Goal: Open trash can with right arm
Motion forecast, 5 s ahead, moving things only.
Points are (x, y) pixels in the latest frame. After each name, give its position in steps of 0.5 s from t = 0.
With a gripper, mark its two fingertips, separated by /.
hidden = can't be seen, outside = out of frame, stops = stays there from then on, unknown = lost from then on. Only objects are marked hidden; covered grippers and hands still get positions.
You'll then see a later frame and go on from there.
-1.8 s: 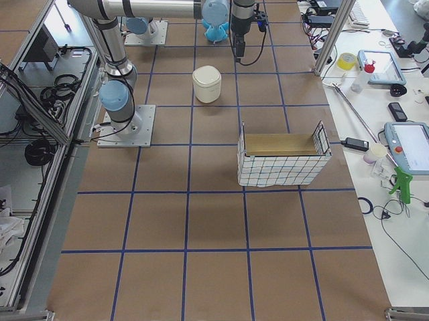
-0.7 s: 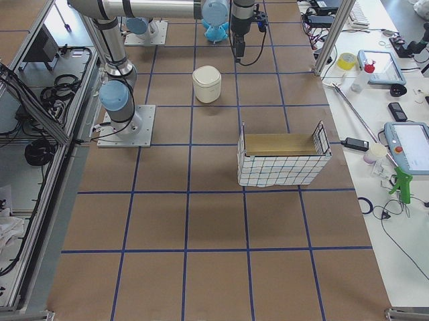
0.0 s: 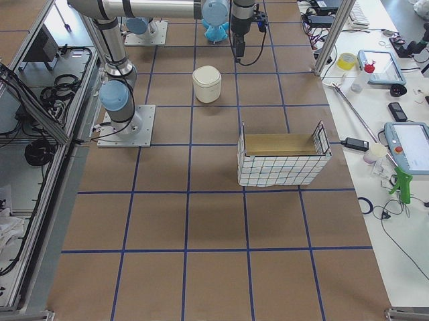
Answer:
black robot gripper: (238, 62)/(238, 61) (232, 54)/(231, 53) (225, 46)/(225, 45) (216, 45)/(214, 44) (209, 59)/(207, 59) (206, 67)/(205, 66) (205, 74)/(203, 73) (206, 75)/(205, 74) (207, 75)/(206, 75) (208, 76)/(207, 75) (211, 65)/(209, 65)

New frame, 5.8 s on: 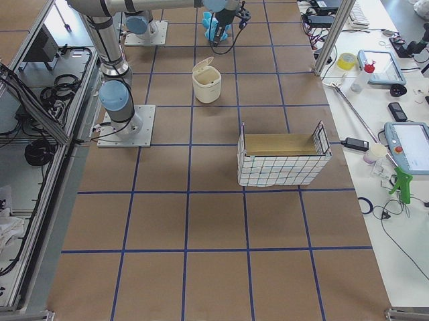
black robot gripper: (215, 47)/(214, 45) (225, 49)/(224, 47) (235, 50)/(235, 49) (238, 52)/(237, 51) (235, 56)/(234, 54) (232, 59)/(231, 58) (231, 60)/(230, 59) (232, 59)/(230, 58) stops

